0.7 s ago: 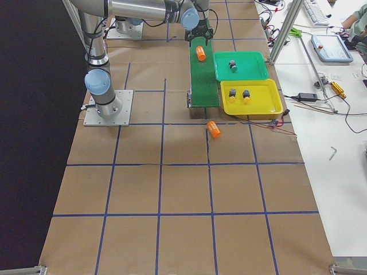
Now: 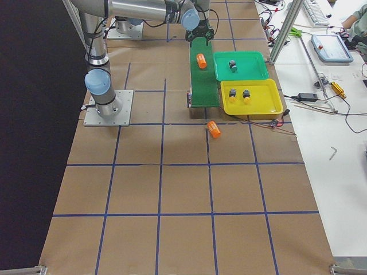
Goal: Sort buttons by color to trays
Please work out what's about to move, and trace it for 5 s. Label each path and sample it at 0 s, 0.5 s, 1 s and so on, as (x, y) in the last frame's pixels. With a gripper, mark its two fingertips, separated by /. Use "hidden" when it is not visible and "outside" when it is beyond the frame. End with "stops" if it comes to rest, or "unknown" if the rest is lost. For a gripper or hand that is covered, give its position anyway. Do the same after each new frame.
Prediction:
orange cylinder: (201, 61) (202, 66) (202, 72) (203, 78) (203, 85) (204, 91) (204, 100) (205, 115) (199, 123) (188, 125) (185, 125)
green push button with black body: hidden hidden hidden hidden hidden hidden hidden (201, 41) (201, 43) (202, 48) (203, 53)
robot's left gripper: (190, 8)/(186, 7) (193, 4)/(189, 4) (198, 6)/(194, 6) (200, 17)/(196, 17) (201, 25)/(196, 24) (202, 15)/(191, 17) (197, 4)/(190, 9) outside/(193, 2) outside stops
robot's right gripper: (191, 47)/(206, 45) (191, 47)/(206, 46) (192, 47)/(207, 46) (191, 47)/(207, 46) (192, 47)/(207, 46) (192, 46)/(207, 45) (191, 46)/(206, 46) (192, 47)/(207, 47) (197, 47)/(211, 47) (200, 44)/(213, 44) (198, 49)/(211, 49)

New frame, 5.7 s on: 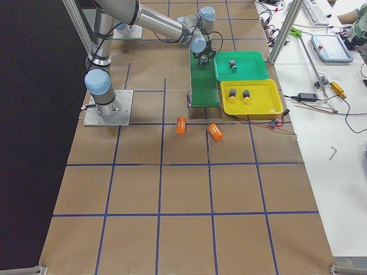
green push button with black body: (204, 60) (216, 59) (229, 58) (240, 63) (247, 69) stops
robot's right gripper: (199, 63)/(208, 63) (206, 65)/(211, 64) (223, 60)/(228, 58) (243, 62)/(248, 61) (242, 65)/(250, 63) (231, 53)/(246, 52) (217, 42)/(231, 47) (200, 38)/(210, 46) (193, 32)/(198, 42) (190, 31)/(191, 42) (193, 31)/(194, 43)

